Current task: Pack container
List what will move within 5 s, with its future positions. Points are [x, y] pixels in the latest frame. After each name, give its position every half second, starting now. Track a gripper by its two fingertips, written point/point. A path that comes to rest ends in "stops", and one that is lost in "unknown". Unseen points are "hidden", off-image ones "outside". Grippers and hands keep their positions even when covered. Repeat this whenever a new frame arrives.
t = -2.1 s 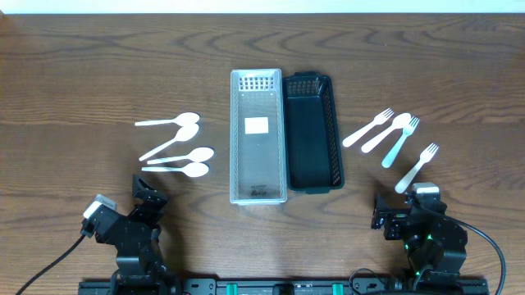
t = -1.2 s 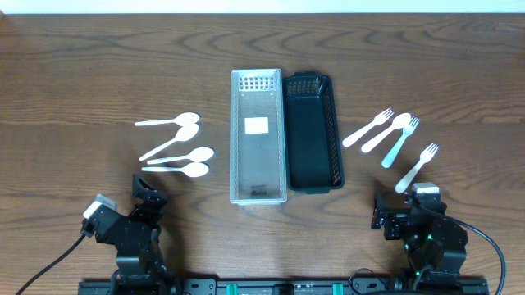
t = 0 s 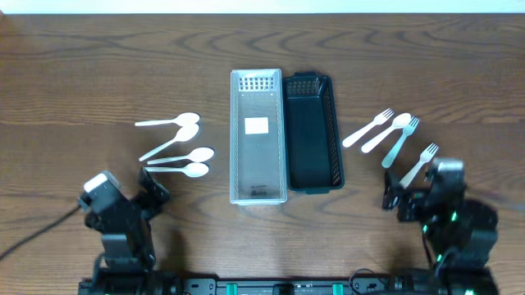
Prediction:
white plastic fork: [417, 168] [417, 168] [417, 168] [417, 168] [409, 159] [378, 151] [335, 148] [309, 146] stops
robot's left gripper: [107, 196]/[143, 170] [102, 167]/[145, 144] [110, 170]/[152, 152] stops
robot's right gripper: [388, 170]/[432, 170] [383, 123]/[425, 128] [407, 148]/[435, 166] [412, 160]/[429, 173] [416, 167]/[416, 167] [355, 101]/[356, 102] [304, 131]/[325, 132] [395, 109]/[417, 118] [399, 131]/[417, 142] [400, 143]/[411, 150] [408, 135]/[408, 135]

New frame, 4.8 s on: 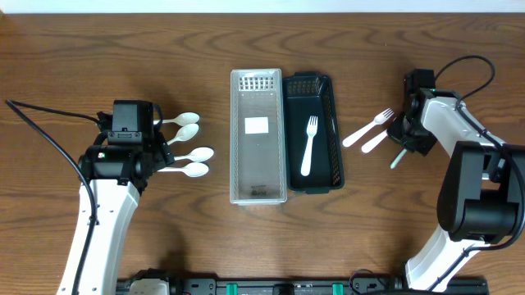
white plastic fork: [309, 146] [313, 146] [317, 146] [321, 145] stops
mint plastic fork: [410, 144] [365, 140] [321, 135] [306, 134] stops
thick-handled white spoon: [387, 133] [387, 133] [387, 133] [387, 133] [387, 133] [389, 137] [385, 141] [357, 138] [329, 135] [317, 134] [317, 134]
black plastic basket: [313, 133] [316, 132] [319, 132] stops
robot's right gripper: [409, 146]/[409, 146] [349, 95]/[349, 95] [297, 125]/[327, 126] [387, 104]/[412, 121] [389, 118]/[410, 134] [387, 132]/[398, 141] [402, 143]/[402, 143] [347, 91]/[347, 91] [313, 117]/[330, 118] [392, 93]/[406, 103] [367, 116]/[380, 127]

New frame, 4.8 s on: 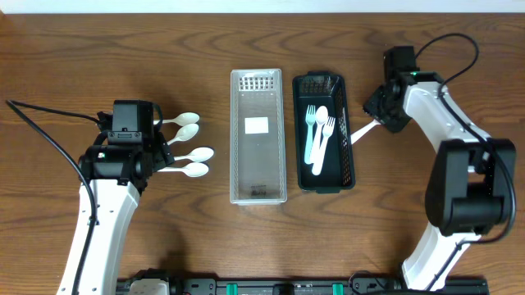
white plastic fork: [371, 126] [373, 130] [374, 114] [357, 99] [325, 140] [333, 139] stops
white plastic spoon: [178, 170] [178, 170] [178, 170] [178, 170] [178, 170] [178, 170] [178, 170] [178, 170] [178, 170] [178, 171] [169, 195]
robot's left gripper: [110, 170]/[153, 152] [110, 170]/[153, 152] [110, 170]/[153, 152] [110, 170]/[153, 152] [119, 171]/[160, 151] [124, 164]/[155, 134] [163, 178]/[172, 150] [166, 168]/[173, 145] [169, 161]/[174, 144] [177, 168]/[183, 151] [181, 158]/[181, 157]
robot's right gripper: [372, 112]/[385, 123] [367, 123]/[373, 127] [383, 115]/[384, 116] [340, 94]/[342, 94] [309, 111]/[345, 114] [415, 93]/[452, 114] [421, 97]/[458, 119] [420, 98]/[457, 120] [420, 99]/[457, 122] stops

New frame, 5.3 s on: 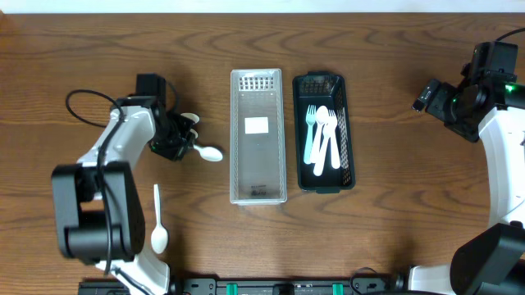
white plastic spoon: [194, 147] [233, 138] [261, 156] stops
white plastic spoon: [170, 130] [170, 130] [170, 130] [170, 130] [170, 130] [170, 134] [178, 132] [204, 100] [248, 139] [269, 160] [269, 160]
robot's left gripper: [192, 146]/[192, 146] [230, 121]/[231, 121] [227, 137]/[254, 139] [143, 122]/[153, 107] [158, 136]/[161, 121] [163, 143]/[167, 129] [166, 144]/[167, 143] [204, 97]/[205, 97] [245, 128]/[260, 128] [173, 98]/[195, 83] [155, 119]/[159, 99]

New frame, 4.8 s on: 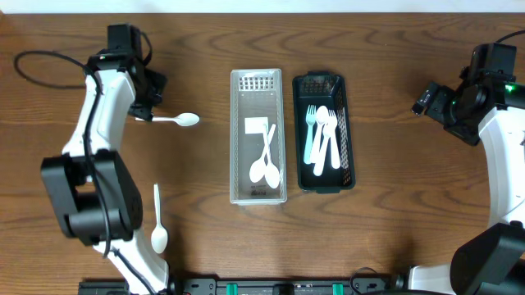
white plastic spoon: [170, 120] [170, 120] [173, 120] [182, 112] [224, 105] [244, 130] [247, 147] stops
robot's left gripper: [149, 114]/[156, 92] [163, 126]/[165, 107] [166, 126]/[167, 118] [181, 127]/[181, 126] [229, 99]/[230, 99] [231, 127]/[242, 130] [123, 134]/[164, 134] [138, 198]/[170, 194] [153, 211]/[178, 205] [153, 214]/[178, 205] [153, 219]/[176, 208]

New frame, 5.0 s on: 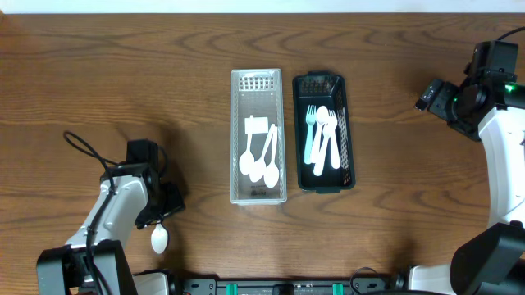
white plastic spoon: [158, 221] [160, 221] [162, 213] [196, 138] [245, 142] stops
robot's left gripper: [153, 219]/[176, 208] [158, 212]/[165, 208] [159, 205]/[160, 204] [198, 122]/[199, 122] [248, 129]/[249, 129] [203, 110]/[245, 114] [87, 128]/[148, 118] [56, 207]/[122, 196] [56, 207]/[122, 196] [56, 207]/[122, 195] [23, 198]/[89, 172]
robot's right gripper: [424, 101]/[462, 124] [425, 101]/[463, 123] [426, 100]/[464, 122] [426, 100]/[464, 122] [425, 103]/[463, 126] [424, 97]/[465, 115] [455, 79]/[515, 88] [469, 130]/outside [451, 150]/[515, 158] [427, 193]/[484, 203] [422, 206]/[477, 217]

